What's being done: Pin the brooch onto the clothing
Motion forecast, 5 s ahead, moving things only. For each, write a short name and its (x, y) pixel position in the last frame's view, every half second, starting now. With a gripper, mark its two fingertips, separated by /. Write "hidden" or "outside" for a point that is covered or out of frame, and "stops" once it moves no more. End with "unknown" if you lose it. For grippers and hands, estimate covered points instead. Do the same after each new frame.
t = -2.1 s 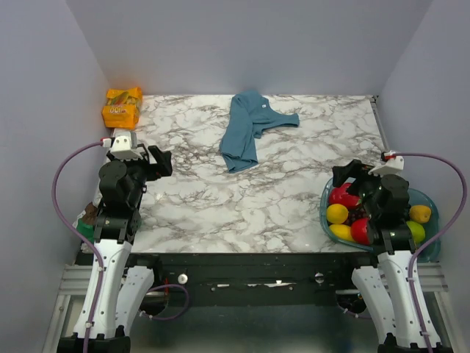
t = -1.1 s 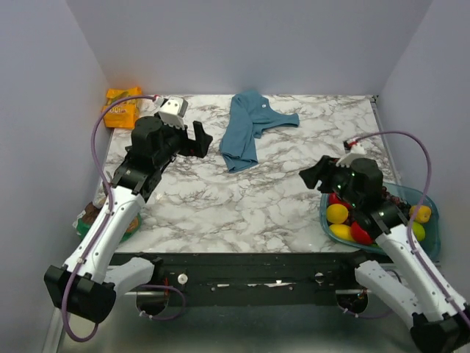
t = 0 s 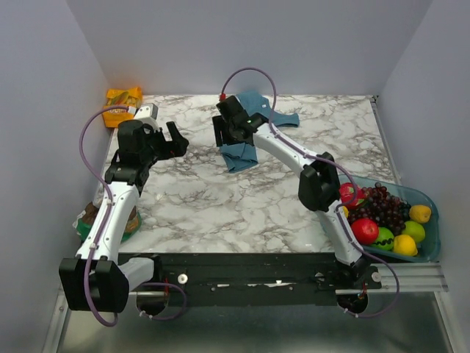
blue tank top: (249, 128) (249, 128) (251, 130) (253, 144) (250, 152) (249, 156) (249, 156) (249, 156) (249, 156) (242, 155) (237, 157)
robot's left gripper: (165, 144)/(187, 141) (167, 143)/(188, 139) (173, 143)/(192, 140) (211, 166)/(228, 165) (226, 185)/(239, 185) (229, 196)/(239, 196) (233, 193)/(241, 193) (234, 193)/(242, 193) (237, 190)/(237, 190) (211, 162)/(211, 162) (196, 162)/(196, 162)
robot's right gripper: (218, 144)/(233, 141) (222, 159)/(236, 155) (233, 167)/(233, 167) (240, 196)/(240, 196) (249, 196)/(256, 195) (262, 201)/(271, 200) (264, 205)/(272, 204) (261, 205)/(269, 205) (261, 207)/(268, 206) (253, 205)/(269, 205) (235, 205)/(250, 204)

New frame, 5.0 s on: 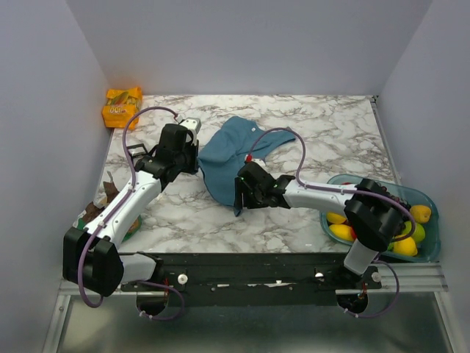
blue tank top: (237, 157) (236, 157) (237, 162) (240, 171) (242, 177) (242, 177) (242, 177) (242, 177) (241, 178) (244, 170) (255, 144)
robot's left gripper: (196, 162)/(196, 162) (194, 162)/(194, 162) (193, 159)/(193, 159) (206, 207)/(225, 213) (185, 207)/(205, 202) (183, 209)/(196, 205) (187, 207)/(196, 204) (194, 207)/(194, 207) (193, 209)/(193, 209) (194, 203)/(194, 203) (181, 100)/(181, 100)
robot's right gripper: (235, 205)/(250, 204) (234, 206)/(236, 206) (270, 178)/(270, 178) (274, 225)/(294, 220) (278, 216)/(296, 216) (272, 218)/(287, 218) (272, 219)/(286, 219) (272, 217)/(287, 218) (275, 219)/(280, 219) (289, 205)/(289, 205) (324, 111)/(324, 111)

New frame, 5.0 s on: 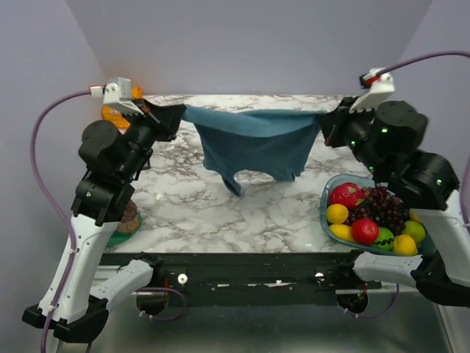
blue tank top: (256, 143) (253, 160) (239, 116) (248, 118) (258, 177) stops
robot's left gripper: (184, 105)/(184, 105) (173, 75)/(173, 75) (192, 65)/(192, 65) (197, 123)/(197, 123) (182, 183)/(201, 178) (170, 159)/(194, 159) (143, 154)/(167, 152) (135, 153)/(154, 150) (137, 161)/(154, 159) (138, 164)/(152, 161) (143, 161)/(148, 160)
robot's right gripper: (319, 116)/(319, 116) (323, 95)/(323, 95) (286, 75)/(286, 75) (292, 153)/(292, 153) (285, 214)/(304, 213) (275, 205)/(294, 203) (283, 181)/(304, 176) (287, 183)/(307, 177) (287, 187)/(306, 183) (286, 187)/(305, 183) (284, 189)/(303, 186)

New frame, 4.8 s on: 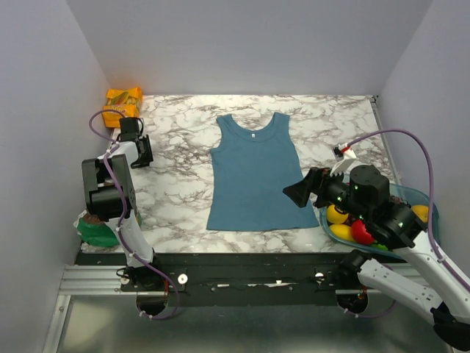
small gold brooch: hidden hidden hidden (244, 174) (255, 188) (259, 195) (258, 198) (257, 201) (256, 204) (256, 200) (260, 188)
robot's left gripper: (141, 162)/(149, 160) (145, 160)/(150, 159) (174, 158)/(179, 158) (232, 173)/(235, 175) (253, 194)/(253, 197) (257, 200)/(256, 203) (257, 202)/(256, 204) (256, 204)/(255, 206) (255, 207)/(253, 209) (257, 197)/(252, 207) (251, 184)/(249, 202)
robot's right gripper: (285, 188)/(304, 185) (282, 191)/(301, 188) (280, 191)/(299, 188) (267, 196)/(283, 186) (263, 203)/(273, 187) (262, 200)/(268, 181) (258, 196)/(260, 185) (256, 197)/(256, 194) (254, 200)/(254, 200) (254, 198)/(254, 198) (264, 179)/(264, 179)

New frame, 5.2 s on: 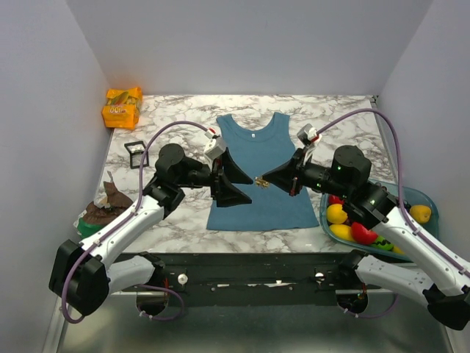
small gold brooch: (261, 182) (257, 182) (255, 182) (254, 182) (254, 182) (254, 182) (253, 183) (252, 184) (252, 186) (256, 182) (249, 170)
robot's left gripper: (253, 182)/(252, 199) (255, 183)/(256, 192) (256, 187)/(256, 187) (256, 189)/(256, 189) (256, 189)/(256, 189) (256, 190)/(256, 190) (256, 190)/(256, 190) (255, 192)/(255, 192) (254, 194)/(254, 194) (256, 188)/(256, 188) (249, 178)/(249, 178)
robot's right gripper: (264, 176)/(264, 176) (259, 174)/(259, 174) (257, 175)/(257, 175) (255, 186)/(260, 179) (255, 184)/(258, 178) (254, 185)/(256, 180) (254, 184)/(255, 182) (253, 184)/(254, 183) (252, 188)/(254, 185) (265, 191)/(273, 179) (278, 181)/(289, 172)

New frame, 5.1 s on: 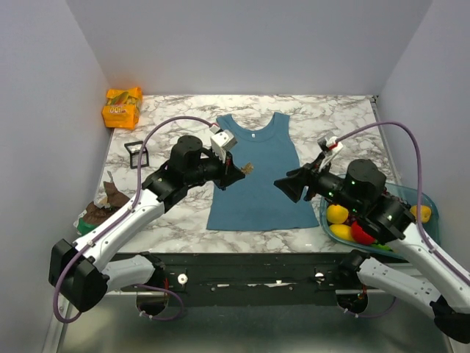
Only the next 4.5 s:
blue tank top: (258, 177) (258, 177) (258, 177) (257, 182) (255, 189) stops
small gold brooch: (248, 168) (226, 158) (218, 156) (217, 156) (216, 155) (214, 154) hidden hidden hidden hidden
robot's left gripper: (245, 175)/(245, 175) (218, 162)/(218, 162) (217, 163)/(217, 163) (216, 163)/(216, 163) (215, 162)/(215, 162) (216, 155)/(216, 155) (234, 159)/(234, 159) (248, 161)/(248, 161) (254, 165)/(254, 165) (252, 168)/(252, 168)
robot's right gripper: (275, 180)/(286, 173) (251, 207)/(262, 203) (233, 221)/(246, 216) (232, 231)/(245, 227) (225, 244)/(239, 239) (250, 187)/(267, 186) (275, 161)/(290, 162) (277, 164)/(289, 165) (279, 172)/(291, 174) (269, 172)/(280, 174)

